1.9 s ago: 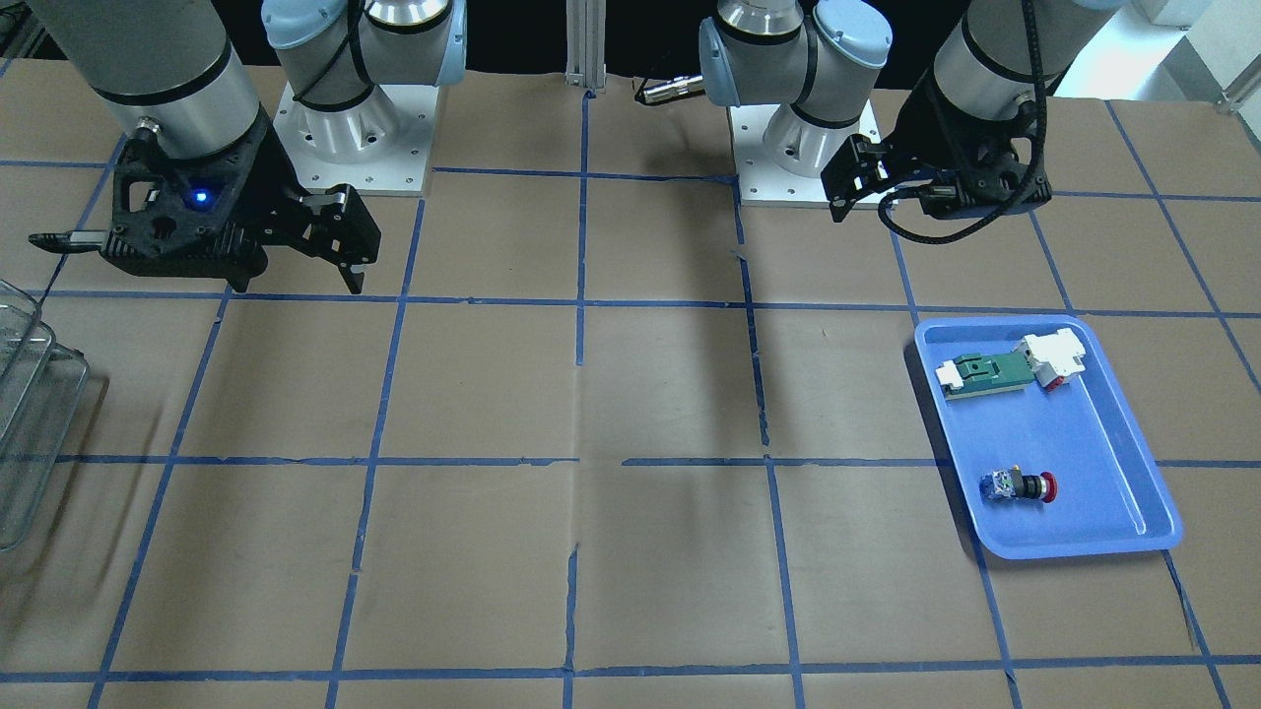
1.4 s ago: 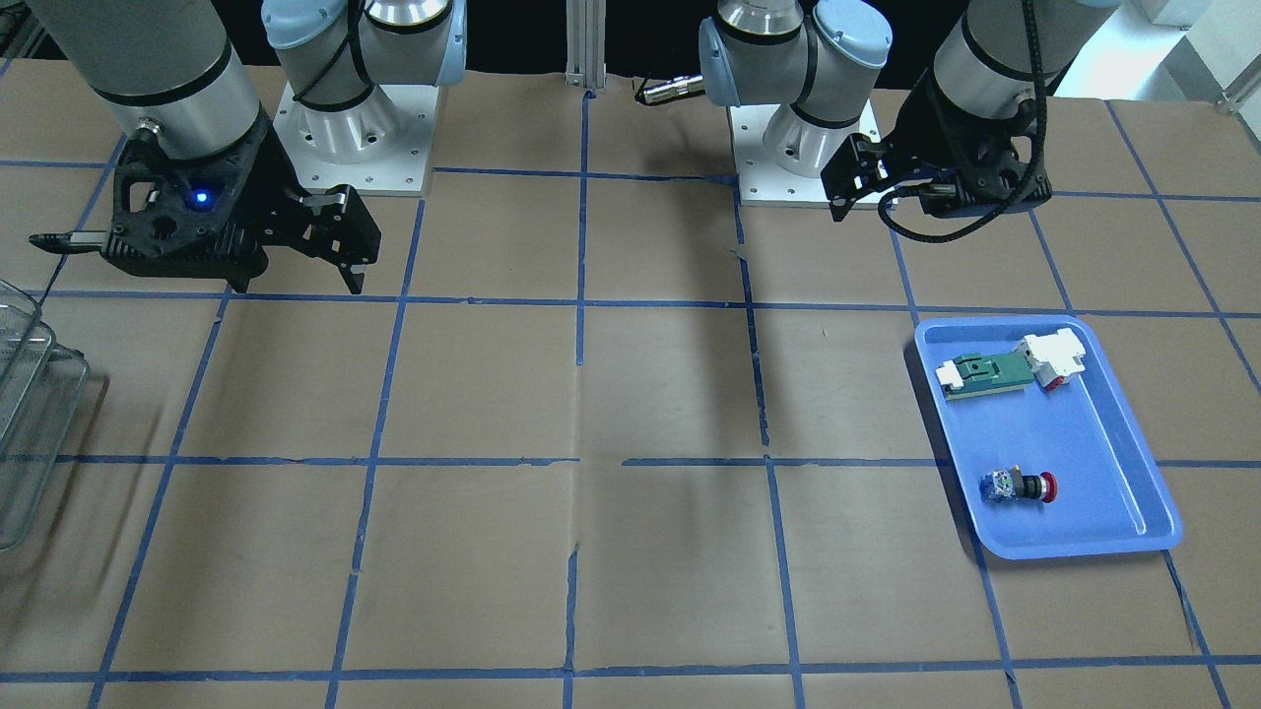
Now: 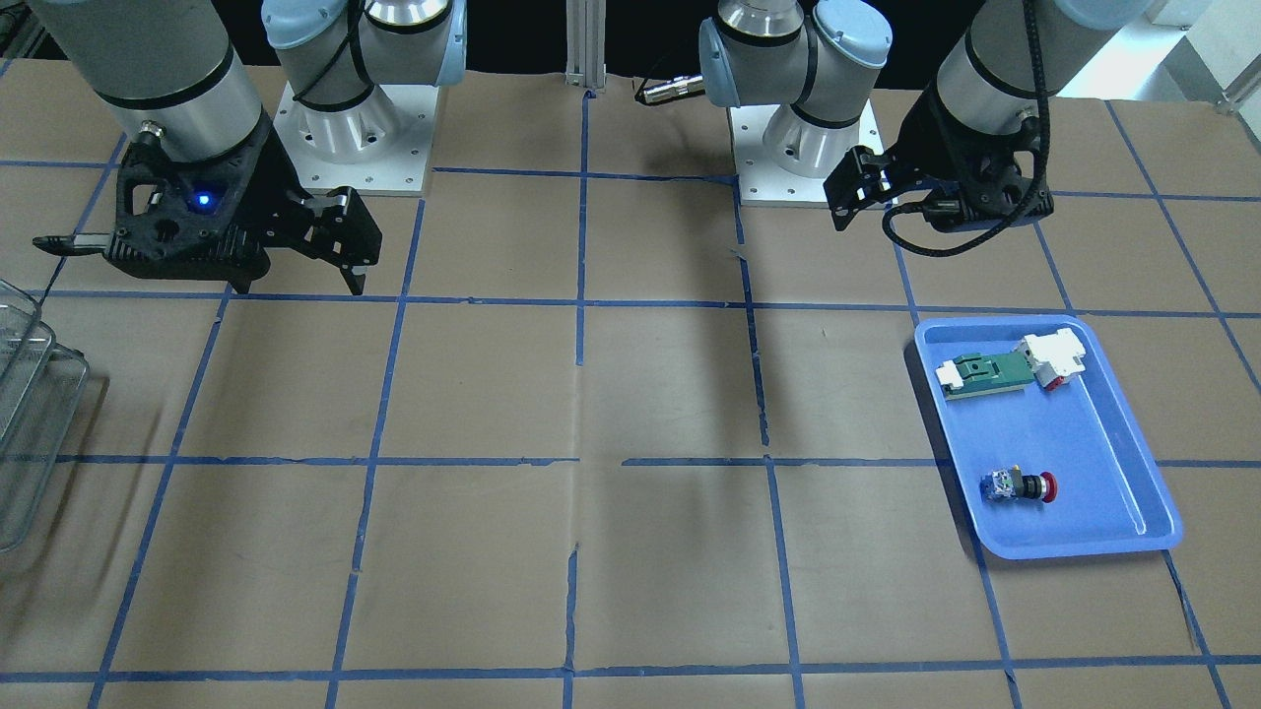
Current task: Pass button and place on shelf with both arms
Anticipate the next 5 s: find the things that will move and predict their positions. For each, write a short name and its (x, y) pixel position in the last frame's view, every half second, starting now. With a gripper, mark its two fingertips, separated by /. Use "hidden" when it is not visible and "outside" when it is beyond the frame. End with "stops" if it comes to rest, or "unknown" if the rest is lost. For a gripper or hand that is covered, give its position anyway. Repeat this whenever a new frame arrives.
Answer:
robot's left gripper: (921, 215)/(840, 224) (1020, 241)/(951, 265) (1132, 295)/(1107, 351) (1133, 361)/(1150, 428) (1105, 419)/(1136, 488) (1066, 441)/(1095, 509) (1044, 451)/(1070, 518) (1035, 452)/(1060, 518) (1028, 453)/(1049, 513) (1029, 471)/(1039, 499) (1039, 468)/(1050, 498)

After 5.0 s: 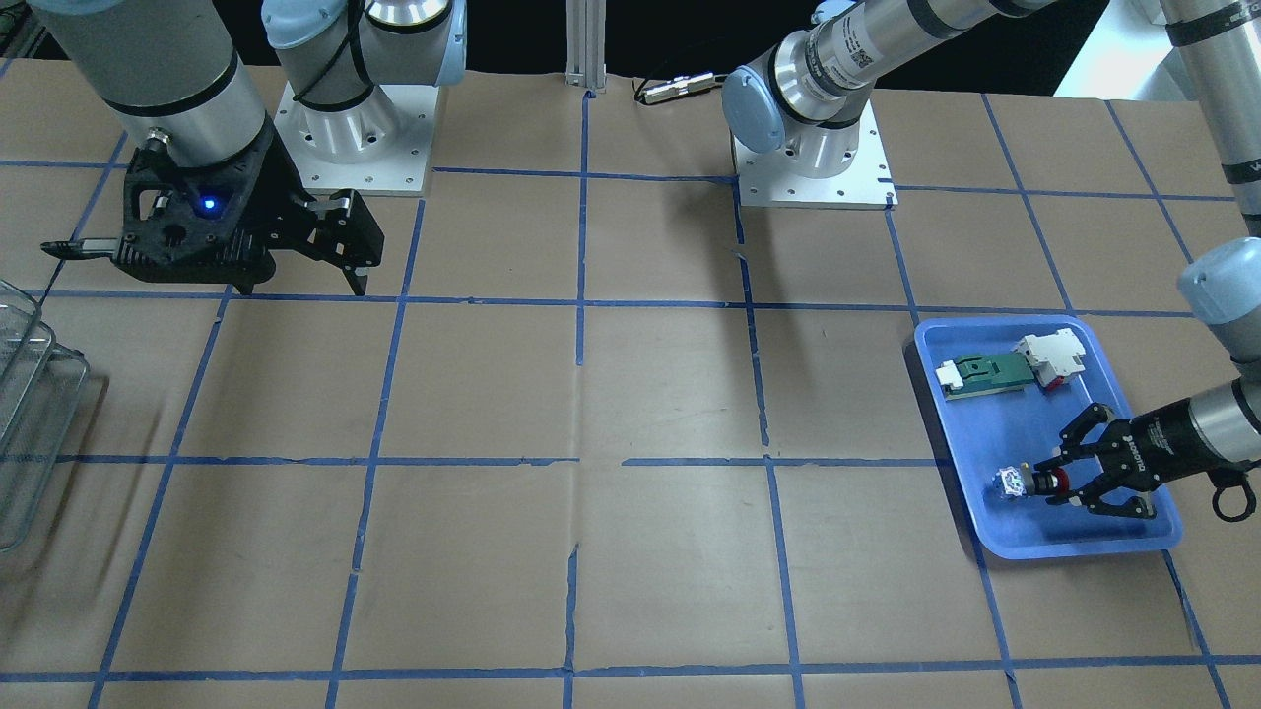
red push button: (1030, 481) (891, 437) (751, 394) (612, 350) (559, 336) (509, 322) (478, 312) (470, 306) (461, 299) stops
robot's left gripper: (1040, 468)/(1051, 498) (979, 454)/(991, 487) (792, 415)/(800, 453) (631, 341)/(632, 380) (549, 317)/(550, 355) (514, 312)/(514, 349) (498, 300)/(497, 338) (490, 295)/(489, 332) (488, 290)/(487, 327) stops
robot's right gripper: (359, 289)/(252, 289) (358, 288)/(250, 293) (346, 292)/(235, 308) (352, 274)/(246, 318) (367, 231)/(292, 309) (399, 213)/(373, 301) (419, 230)/(407, 318) (444, 246)/(433, 335) (453, 256)/(443, 344) (469, 264)/(465, 332) (471, 279)/(469, 319)

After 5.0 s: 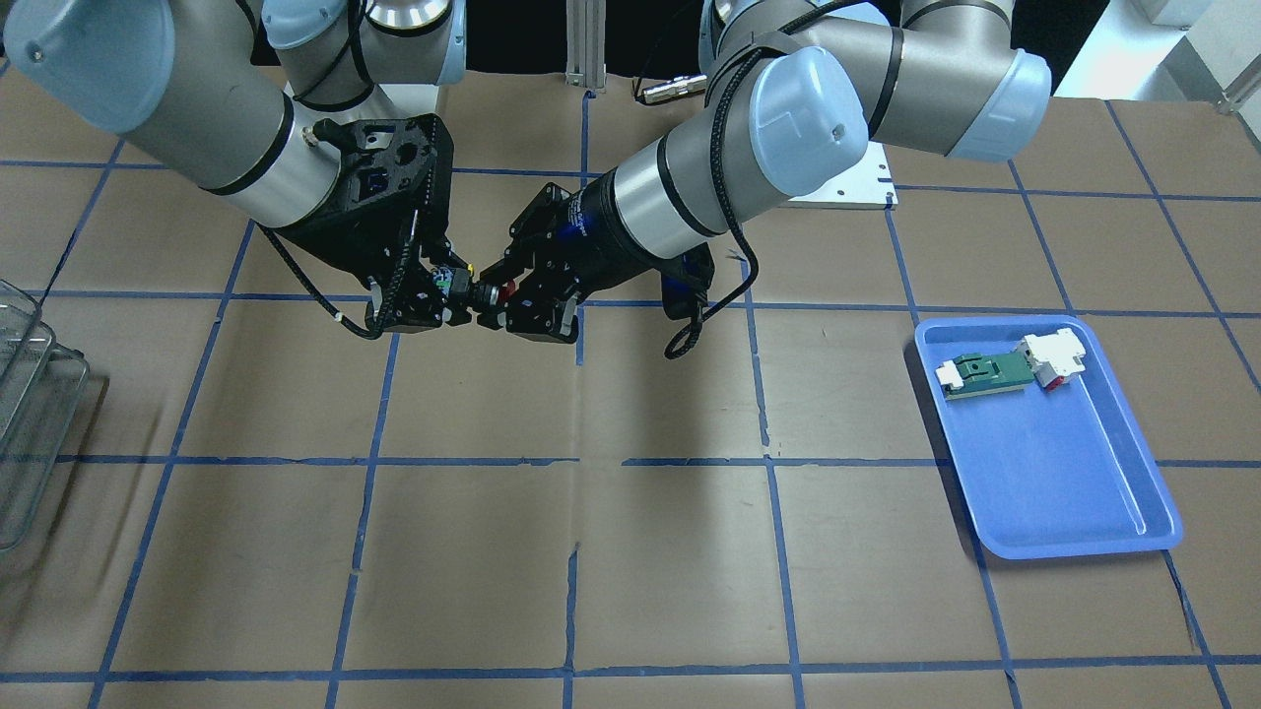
red push button: (469, 293) (455, 303) (425, 313) (188, 347) (49, 366) hidden hidden hidden hidden hidden hidden
robot's left gripper: (487, 285)/(485, 324) (495, 260)/(491, 340) (531, 279)/(532, 366) (784, 375)/(782, 451) (971, 324)/(940, 386) (993, 241)/(946, 290) (939, 226)/(855, 243) (913, 236)/(825, 237) (932, 240)/(845, 239) stops
robot's right gripper: (471, 279)/(469, 320) (472, 280)/(469, 320) (397, 314)/(388, 355) (140, 358)/(117, 399) outside outside outside (20, 280)/outside (273, 240)/(179, 311) (368, 241)/(262, 284) (322, 261)/(209, 268)

